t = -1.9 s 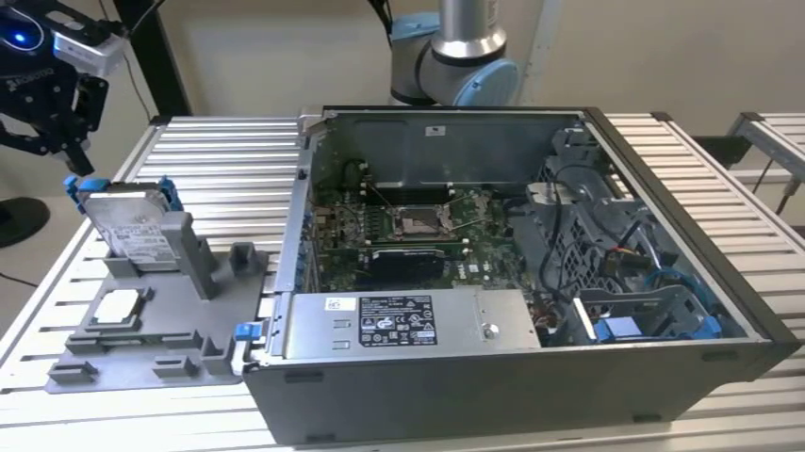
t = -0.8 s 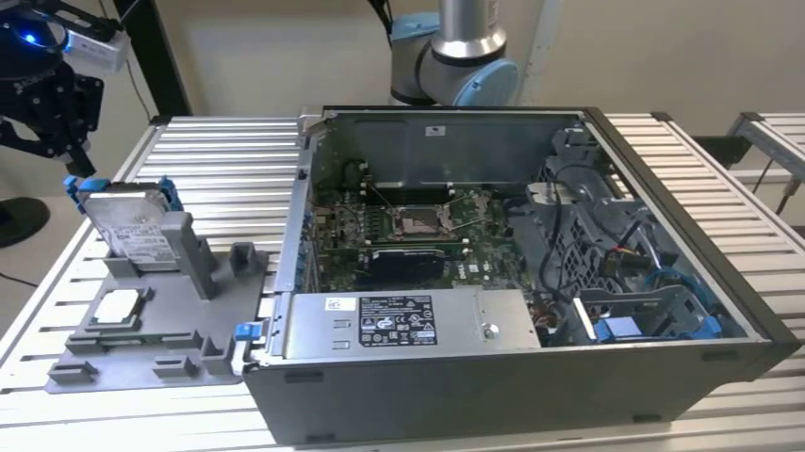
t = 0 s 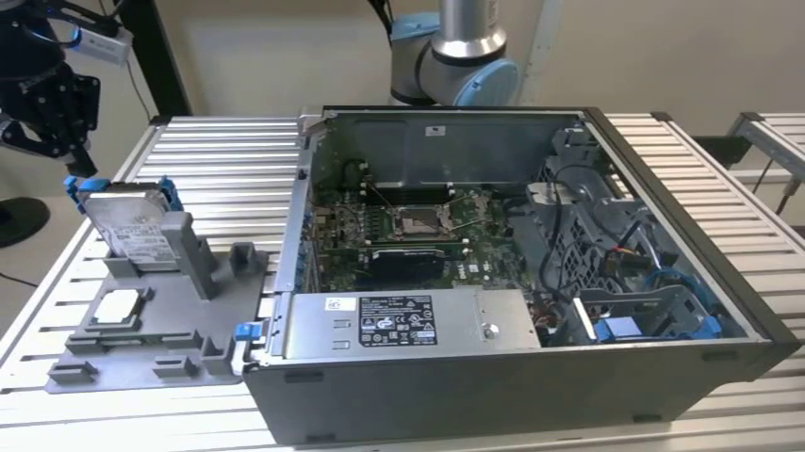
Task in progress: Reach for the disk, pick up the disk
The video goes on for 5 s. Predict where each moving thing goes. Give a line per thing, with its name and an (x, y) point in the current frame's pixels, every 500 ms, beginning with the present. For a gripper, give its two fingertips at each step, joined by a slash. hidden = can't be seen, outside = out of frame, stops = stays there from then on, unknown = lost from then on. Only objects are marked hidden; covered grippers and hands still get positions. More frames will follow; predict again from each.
gripper: (89, 176)/(89, 176) (91, 176)/(91, 176) (91, 177)/(91, 177) (90, 179)/(90, 179) (90, 179)/(90, 179) (106, 147)/(61, 196) (106, 147)/(61, 196) (105, 147)/(61, 196) (106, 148)/(64, 198) (107, 153)/(70, 203) (110, 159)/(75, 209)

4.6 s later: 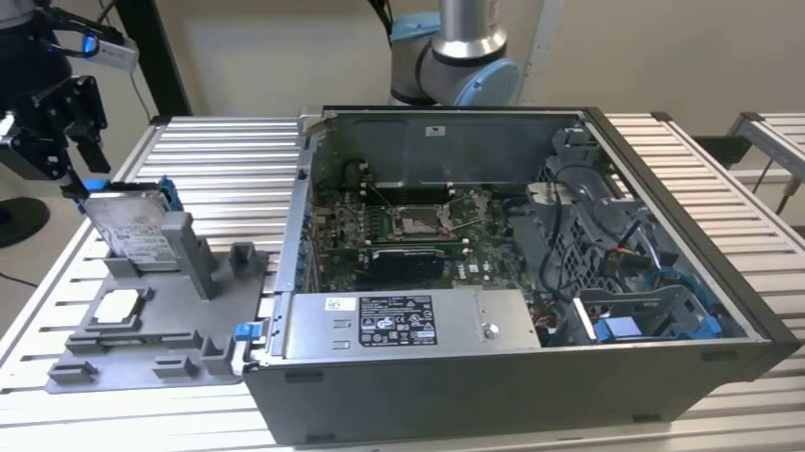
gripper: (107, 154)/(71, 204) (110, 160)/(76, 210) (114, 166)/(82, 216) (118, 171)/(88, 221) (122, 176)/(93, 225) (125, 181)/(97, 230) (127, 186)/(99, 235) (129, 190)/(102, 239) (131, 195)/(105, 243) stops

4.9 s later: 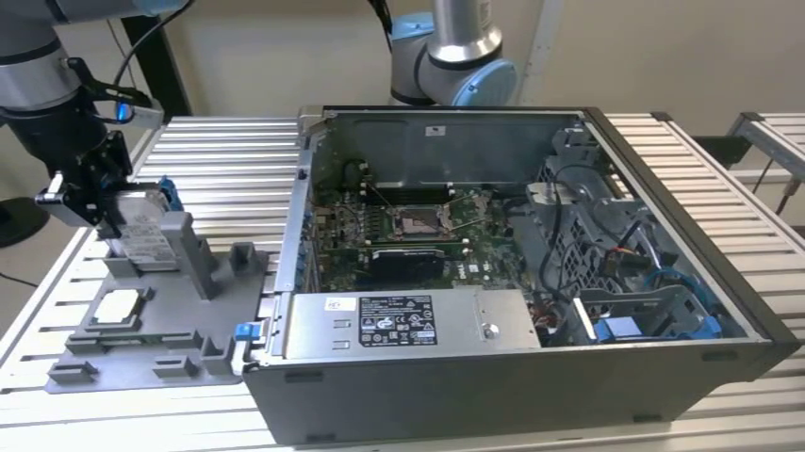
hard disk in blue caddy: (133, 226) (134, 226) (134, 225) (134, 225) (135, 225) (135, 225) (134, 223) (133, 220) (131, 215) (130, 210) (128, 207)
gripper: (132, 197)/(106, 245) (128, 212)/(115, 237) (124, 227)/(124, 227) (124, 227)/(124, 227) (124, 227)/(124, 227) (124, 227)/(124, 227) (124, 227)/(124, 227) (122, 223)/(122, 223) (118, 218)/(118, 218) (116, 213)/(116, 213) (114, 210)/(114, 210)

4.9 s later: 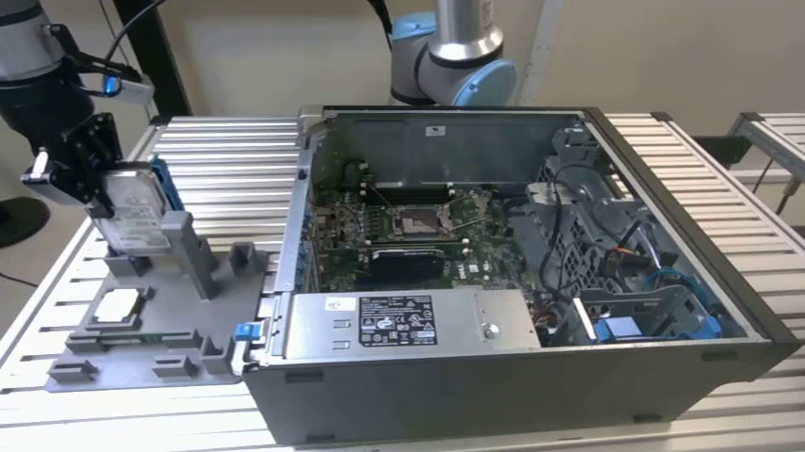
hard disk in blue caddy: (128, 207) (127, 204) (126, 202) (125, 199) (124, 197) (123, 194) (123, 191) (122, 188) (121, 185) (121, 182) (120, 178)
gripper: (114, 210)/(114, 210) (112, 207)/(112, 207) (110, 203)/(110, 203) (108, 199)/(108, 199) (106, 197)/(106, 197) (105, 195)/(105, 195) (103, 192)/(103, 192) (101, 189)/(101, 189) (100, 186)/(100, 186) (98, 183)/(98, 183) (96, 180)/(96, 180)

